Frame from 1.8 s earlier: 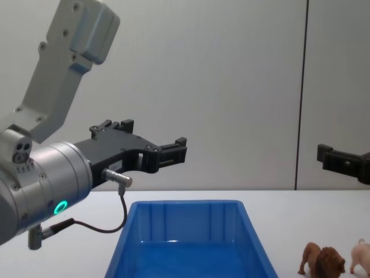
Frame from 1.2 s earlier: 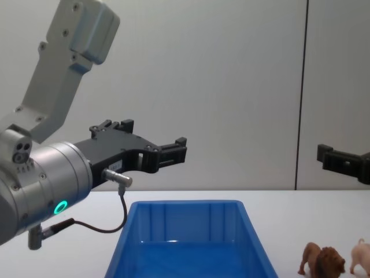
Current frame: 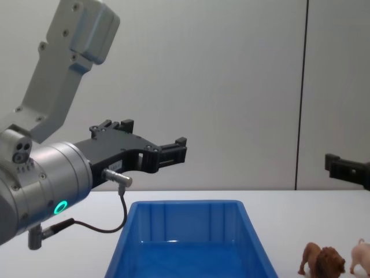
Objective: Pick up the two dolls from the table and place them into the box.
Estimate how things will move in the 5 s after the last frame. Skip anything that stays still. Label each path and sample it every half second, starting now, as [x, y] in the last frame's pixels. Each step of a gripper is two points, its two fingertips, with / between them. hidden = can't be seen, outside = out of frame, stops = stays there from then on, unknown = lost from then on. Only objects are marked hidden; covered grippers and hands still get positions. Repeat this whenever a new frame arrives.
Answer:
pink toy pig: [368, 258] [368, 258] [368, 258] [368, 257] [367, 250] [366, 244] [355, 210] [316, 174] [253, 184] [198, 231] [172, 265]
right gripper: [331, 162]/[369, 149] [352, 186]/[369, 173] [359, 216]/[369, 202] [365, 242]/[369, 227] [367, 248]/[369, 236] [369, 254]/[369, 245] [359, 227]/[369, 220] [320, 191]/[342, 185] [258, 190]/[281, 185] [218, 201]/[251, 193] [223, 209]/[269, 198]

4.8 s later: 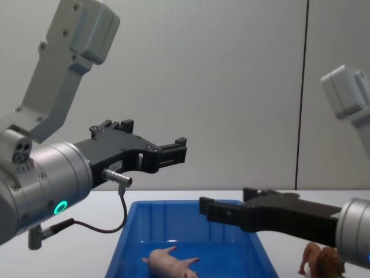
brown toy lion: [323, 262] [323, 262] [323, 262] [323, 262] [323, 261] [311, 248] [279, 215] [246, 183] [207, 225] [169, 268] [161, 276]
left gripper: [128, 126]/[182, 145] [128, 126]/[182, 145] [128, 126]/[182, 145] [128, 126]/[182, 145] [128, 126]/[182, 145] [128, 126]/[182, 145] [128, 126]/[182, 145] [128, 126]/[182, 145] [128, 126]/[182, 145] [128, 126]/[182, 145] [120, 136]/[174, 153]
right gripper: [205, 206]/[250, 195] [249, 214]/[297, 202] [293, 223]/[344, 208] [315, 244]/[363, 229] [319, 259]/[355, 247] [312, 244]/[335, 236] [280, 209]/[304, 201] [249, 173]/[273, 166] [255, 181]/[292, 171] [261, 188]/[310, 176] [282, 191]/[330, 178]

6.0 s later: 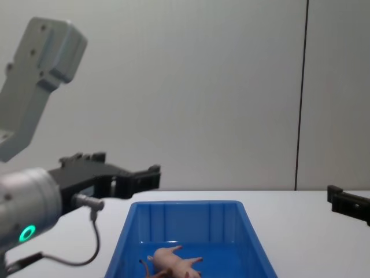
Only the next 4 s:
rounded blue toy: hidden hidden hidden hidden hidden hidden [72, 232] [107, 186] hidden
left gripper: [100, 159]/[155, 173] [69, 197]/[125, 208] [38, 234]/[95, 243] [8, 272]/[65, 277] outside outside [57, 221]/[81, 226] [100, 172]/[124, 176] [143, 149]/[183, 160]

